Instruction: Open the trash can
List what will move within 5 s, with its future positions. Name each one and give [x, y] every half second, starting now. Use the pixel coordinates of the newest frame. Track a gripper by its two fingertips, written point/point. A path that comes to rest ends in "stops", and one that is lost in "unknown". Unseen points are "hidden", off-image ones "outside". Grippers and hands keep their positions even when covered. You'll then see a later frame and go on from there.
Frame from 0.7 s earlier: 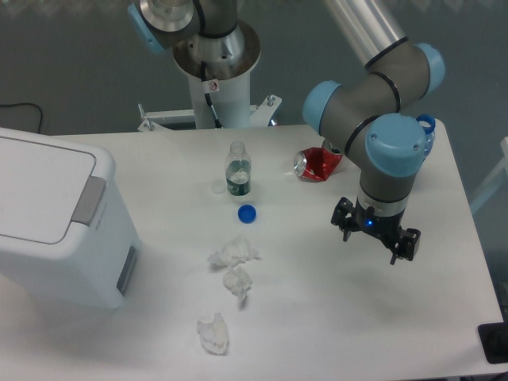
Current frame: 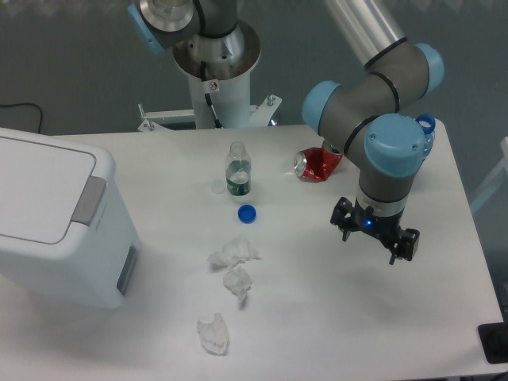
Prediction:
gripper: [391, 259]/[348, 238] [386, 254]/[343, 234] [358, 260]/[323, 250] [301, 256]/[279, 252] [237, 242]/[220, 240] [161, 225]/[158, 225] [111, 221]/[109, 220] [112, 217]/[107, 215] [99, 208]/[94, 206] stops

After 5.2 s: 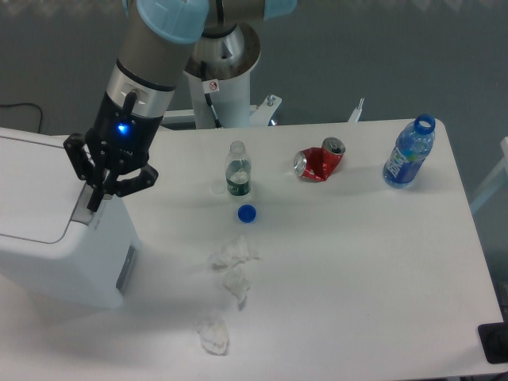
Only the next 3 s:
gripper: [98, 208]/[92, 206] [98, 208]/[91, 205] [99, 209]/[93, 206] [131, 208]/[73, 182] [219, 223]/[161, 203] [330, 258]/[283, 237] [410, 259]/[368, 235]

